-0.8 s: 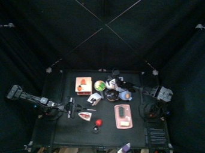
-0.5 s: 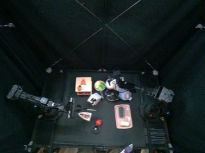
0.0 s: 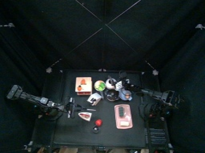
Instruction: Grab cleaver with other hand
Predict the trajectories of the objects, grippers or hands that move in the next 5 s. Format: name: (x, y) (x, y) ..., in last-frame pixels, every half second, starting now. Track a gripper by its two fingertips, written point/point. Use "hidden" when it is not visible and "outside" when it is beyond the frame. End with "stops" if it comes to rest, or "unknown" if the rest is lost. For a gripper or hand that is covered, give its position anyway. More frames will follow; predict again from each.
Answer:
toy cleaver: (89, 110) (92, 109) (96, 104) (97, 102) (101, 104) (108, 107) (113, 108) (115, 104) (116, 107) (117, 108) (118, 107)
robot's left gripper: (84, 107)/(83, 112) (85, 106)/(85, 110) (91, 101)/(91, 106) (93, 98)/(94, 103) (98, 100)/(98, 105) (104, 103)/(103, 109) (109, 104)/(108, 109) (110, 101)/(110, 106) (110, 104)/(110, 109) stops
robot's right gripper: (112, 84)/(117, 81) (114, 91)/(119, 88) (115, 92)/(119, 89) (115, 92)/(120, 89) (115, 95)/(119, 91) (119, 101)/(122, 95) (121, 109)/(122, 102) (121, 111)/(123, 105) (121, 110)/(123, 104) (121, 110)/(123, 106) (122, 109)/(123, 108)

